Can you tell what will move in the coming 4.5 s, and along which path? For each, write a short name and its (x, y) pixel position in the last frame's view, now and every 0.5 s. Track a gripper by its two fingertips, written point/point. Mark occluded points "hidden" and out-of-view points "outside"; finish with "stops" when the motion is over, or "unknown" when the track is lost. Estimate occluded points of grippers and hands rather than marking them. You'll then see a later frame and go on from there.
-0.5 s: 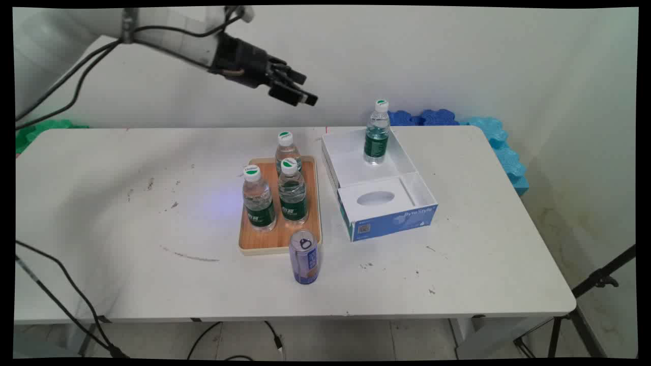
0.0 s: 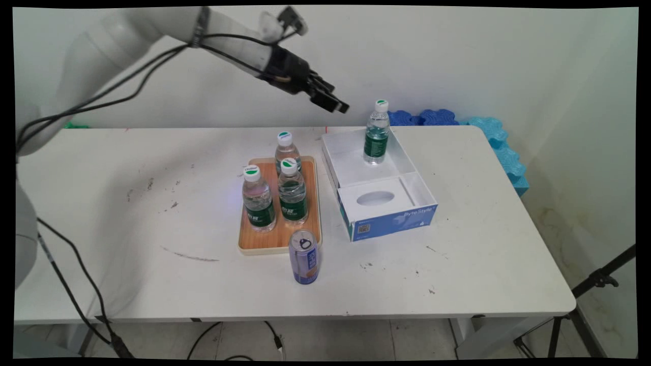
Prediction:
water bottle with green label: (376, 135) (377, 134) (377, 134) (374, 130) (359, 112) (343, 94) (318, 87) (276, 112) (259, 134) (259, 149)
black robot gripper: (347, 109)/(334, 88) (361, 117)/(350, 99) (376, 125)/(366, 110) (384, 128)/(376, 115) (368, 110)/(361, 97) (352, 92)/(346, 79) (326, 85)/(322, 72) (283, 111)/(280, 97) (265, 134)/(262, 119) (265, 149)/(262, 134)

